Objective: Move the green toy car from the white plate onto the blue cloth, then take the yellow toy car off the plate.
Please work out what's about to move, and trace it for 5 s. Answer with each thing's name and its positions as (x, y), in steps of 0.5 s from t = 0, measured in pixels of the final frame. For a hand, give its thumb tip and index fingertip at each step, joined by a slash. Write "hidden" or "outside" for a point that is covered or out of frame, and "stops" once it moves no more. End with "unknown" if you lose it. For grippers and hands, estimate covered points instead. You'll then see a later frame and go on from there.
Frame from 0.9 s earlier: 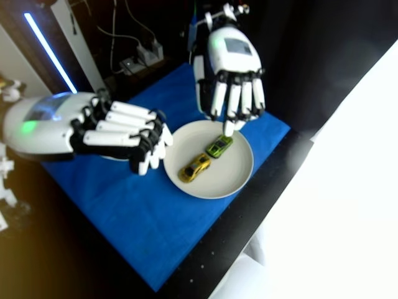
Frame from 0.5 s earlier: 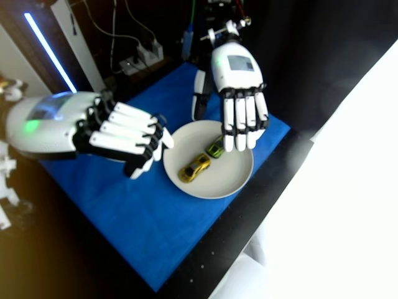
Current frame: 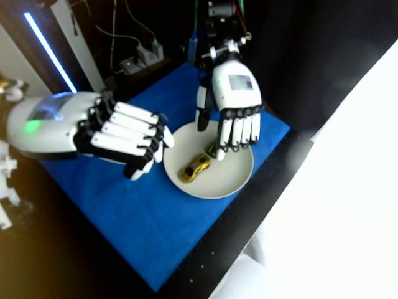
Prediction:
green toy car: (220, 146) (220, 146) (220, 146) (220, 146) (218, 145) (216, 142) hidden hidden hidden (180, 98) (180, 98)
left robot hand: (129, 161)/(171, 146) (131, 158)/(171, 146) (130, 156)/(172, 146) (130, 153)/(173, 145) (132, 155)/(173, 145) (134, 159)/(170, 146) (133, 159)/(170, 146) (132, 159)/(172, 146) (132, 159)/(171, 146) (132, 159)/(172, 146) (152, 156)/(183, 147)
right robot hand: (201, 130)/(220, 158) (203, 135)/(221, 162) (205, 137)/(222, 164) (206, 139)/(222, 166) (207, 141)/(223, 160) (207, 138)/(222, 152) (199, 123)/(210, 131) (185, 94)/(191, 98) (176, 90)/(181, 95) (162, 83)/(187, 107) (178, 75)/(210, 97)

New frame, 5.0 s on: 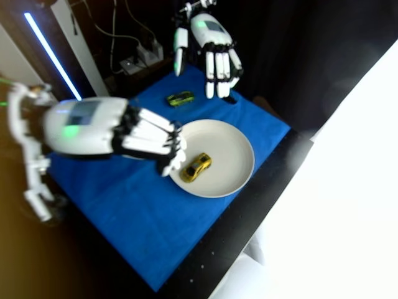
yellow toy car: (195, 168) (195, 168) (195, 168) (195, 168) hidden hidden hidden hidden (200, 176) (195, 176) (192, 176)
left robot hand: (152, 156)/(183, 147) (179, 158)/(201, 150) (186, 162)/(209, 157) (190, 164)/(213, 163) (191, 165)/(214, 165) (193, 166)/(216, 167) (194, 167)/(215, 169) (193, 168)/(212, 170) (193, 168)/(208, 171) (188, 168)/(204, 171) (177, 168)/(194, 169)
right robot hand: (178, 75)/(210, 97) (182, 76)/(211, 95) (185, 81)/(206, 95) (193, 82)/(202, 83) stops

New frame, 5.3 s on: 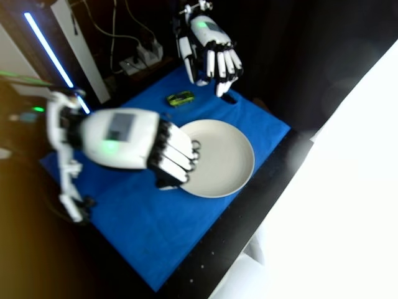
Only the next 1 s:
left robot hand: (165, 168)/(182, 166) (135, 149)/(149, 146) (117, 138)/(129, 135)

